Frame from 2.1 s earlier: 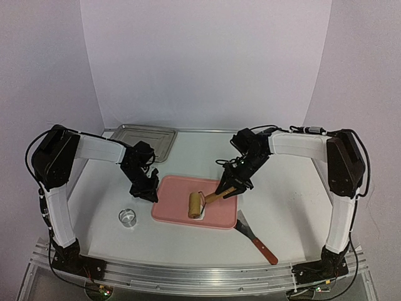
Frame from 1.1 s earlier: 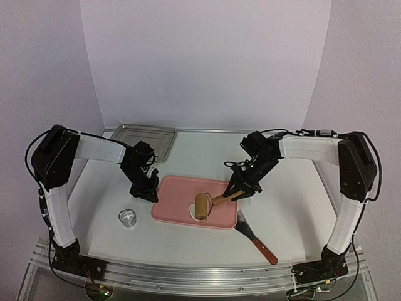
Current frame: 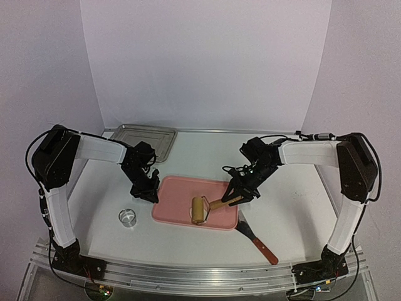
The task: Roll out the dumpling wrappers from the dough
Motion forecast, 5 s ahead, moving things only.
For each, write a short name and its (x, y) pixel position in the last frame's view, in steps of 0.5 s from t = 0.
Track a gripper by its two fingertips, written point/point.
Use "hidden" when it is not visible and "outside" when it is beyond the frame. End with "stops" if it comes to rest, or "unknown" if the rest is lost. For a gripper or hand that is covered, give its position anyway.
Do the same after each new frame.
wooden dough roller: (210, 206) (215, 208) (218, 208) (221, 208) (226, 206) (223, 193) (214, 194) (210, 197) (214, 199) (215, 200) (202, 202)
right gripper: (221, 201)/(229, 206) (227, 202)/(234, 207) (230, 202)/(238, 207) (233, 202)/(241, 207) (237, 199)/(245, 203) (233, 185)/(241, 189) (222, 186)/(230, 191) (218, 189)/(226, 194) (224, 190)/(232, 195) (225, 193)/(233, 197) (213, 194)/(220, 199)

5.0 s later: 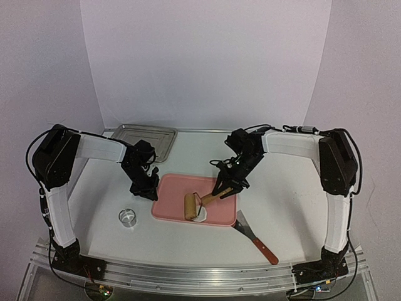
wooden dough roller: (202, 202) (206, 203) (207, 204) (207, 206) (215, 207) (217, 208) (209, 209) (210, 210) (214, 211) (218, 212) (222, 213)
flat white dough: (198, 213) (199, 214) (199, 215) (200, 216) (200, 218) (200, 218) (200, 218) (201, 219) stops
right gripper: (212, 194)/(220, 199) (217, 195)/(225, 199) (218, 197)/(226, 201) (218, 199)/(226, 203) (226, 201)/(234, 205) (229, 202)/(237, 206) (221, 202)/(229, 206) (222, 203)/(230, 208) (226, 205)/(234, 210) (231, 207)/(238, 211) (235, 207)/(242, 211)

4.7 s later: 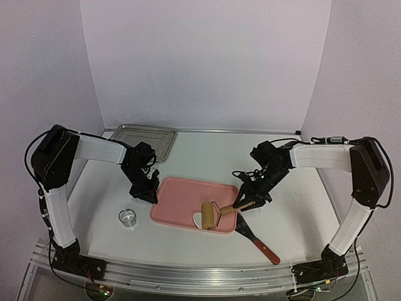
wooden dough roller: (221, 213) (224, 213) (228, 214) (232, 207) (232, 187) (240, 165) (260, 160) (264, 165) (268, 169) (271, 174) (271, 174)
pink tray: (195, 205) (195, 205) (195, 205) (196, 200) (198, 189) stops
flat white dough: (202, 221) (204, 221) (204, 221) (204, 216) (207, 204) stops
left gripper: (157, 202)/(155, 204) (157, 203)/(155, 204) (156, 203)/(154, 205) (158, 196)/(155, 198) (162, 183)/(156, 186) (157, 174)/(144, 178) (137, 168)/(122, 177) (125, 177)/(110, 188) (124, 187)/(109, 197) (120, 197)/(104, 208) (122, 203)/(109, 212)
right gripper: (233, 207)/(241, 211) (236, 207)/(244, 211) (240, 207)/(248, 211) (241, 200)/(250, 203) (238, 180)/(247, 183) (247, 159)/(255, 164) (266, 156)/(272, 161) (270, 162)/(278, 169) (274, 169)/(286, 177) (280, 172)/(300, 179) (280, 161)/(299, 170)

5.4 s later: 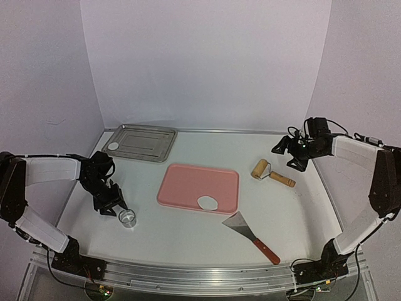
metal ring cutter: (127, 218) (129, 220) (129, 220) (131, 217) (139, 202) (179, 185) (198, 183) (206, 186) (206, 190) (206, 196) (207, 200)
left gripper: (127, 209)/(117, 216) (128, 211)/(120, 216) (126, 213)/(119, 218) (126, 216)/(122, 219) (133, 203)/(130, 205) (173, 186)/(171, 189) (192, 184)/(190, 186) (199, 187)/(197, 189) (200, 190)/(198, 192) (200, 194)/(199, 197) (202, 198)/(200, 200)
right gripper: (271, 151)/(287, 165) (270, 150)/(283, 164) (269, 152)/(282, 165) (268, 152)/(281, 165) (263, 146)/(275, 158) (222, 158)/(234, 165) (207, 170)/(215, 173) (206, 179)/(209, 181) (206, 183)/(210, 184) (208, 189)/(211, 190) (210, 194)/(213, 194)

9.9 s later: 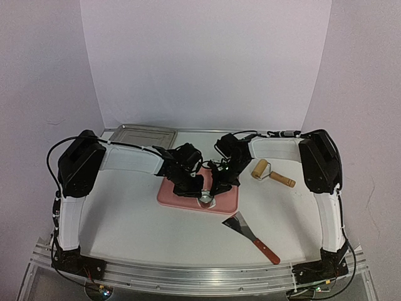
flat white dough: (206, 201) (207, 201) (210, 200) (212, 199) (211, 199) (205, 198) (203, 195) stops
metal ring cutter: (206, 199) (207, 199) (211, 198) (213, 196) (211, 197) (205, 195) (204, 192) stops
left gripper: (202, 196)/(200, 198) (204, 197)/(201, 199) (206, 198)/(193, 199) (205, 195)/(186, 196) (198, 188)/(185, 194) (196, 186)/(186, 194) (191, 188)/(184, 195) (193, 187)/(187, 194) (195, 187)/(190, 193) (195, 187)/(193, 190) (196, 187)/(194, 189)
right gripper: (210, 194)/(212, 196) (211, 194)/(214, 196) (216, 194)/(218, 196) (217, 194)/(219, 195) (213, 193)/(216, 195) (209, 191)/(211, 193) (207, 189)/(209, 191) stops

